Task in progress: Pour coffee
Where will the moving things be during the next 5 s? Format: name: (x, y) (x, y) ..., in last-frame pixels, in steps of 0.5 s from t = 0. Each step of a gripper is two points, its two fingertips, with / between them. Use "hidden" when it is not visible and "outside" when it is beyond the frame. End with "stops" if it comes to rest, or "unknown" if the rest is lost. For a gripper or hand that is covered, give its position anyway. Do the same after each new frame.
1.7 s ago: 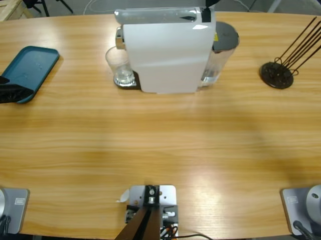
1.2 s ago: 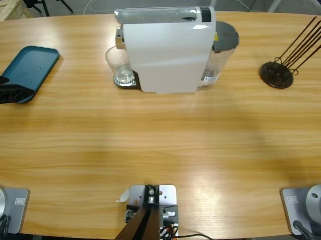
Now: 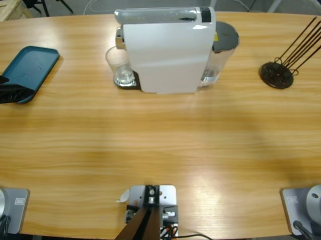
robot's right gripper: outside outside outside (208, 2)/(208, 2) outside outside outside outside outside outside (285, 68)/(318, 38)

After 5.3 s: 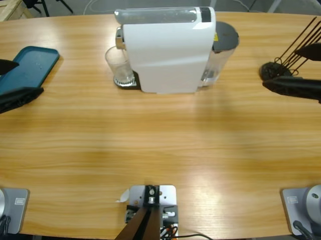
clear glass cup: (120, 66) (120, 66) (120, 66) (120, 66) (120, 66) (120, 66) (120, 66) (120, 66) (120, 66) (120, 66) (112, 66)
robot's left gripper: (3, 68)/(26, 95) (24, 69)/(44, 98) (24, 70)/(44, 98) (26, 71)/(42, 93) (56, 76)/(73, 100) (86, 64)/(104, 85) (93, 53)/(111, 71) (99, 51)/(116, 67) (104, 52)/(121, 67) (111, 53)/(123, 64) (115, 57)/(123, 64)
robot's right gripper: (279, 84)/(309, 54) (284, 109)/(312, 78) (279, 116)/(305, 82) (277, 116)/(303, 83) (275, 116)/(301, 83) (274, 116)/(300, 83) (274, 116)/(300, 83) (274, 116)/(300, 83) (274, 115)/(300, 82) (271, 119)/(297, 86) (268, 119)/(294, 87)

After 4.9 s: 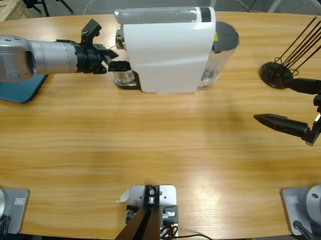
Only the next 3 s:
clear glass cup: (120, 66) (82, 65) (21, 74) (9, 69) (11, 71) (14, 71) (14, 71)
robot's left gripper: (115, 57)/(123, 64) (83, 59)/(92, 65) (7, 69)/(21, 71) outside/(5, 63) outside/(23, 68) outside/(14, 66) outside/(2, 53)

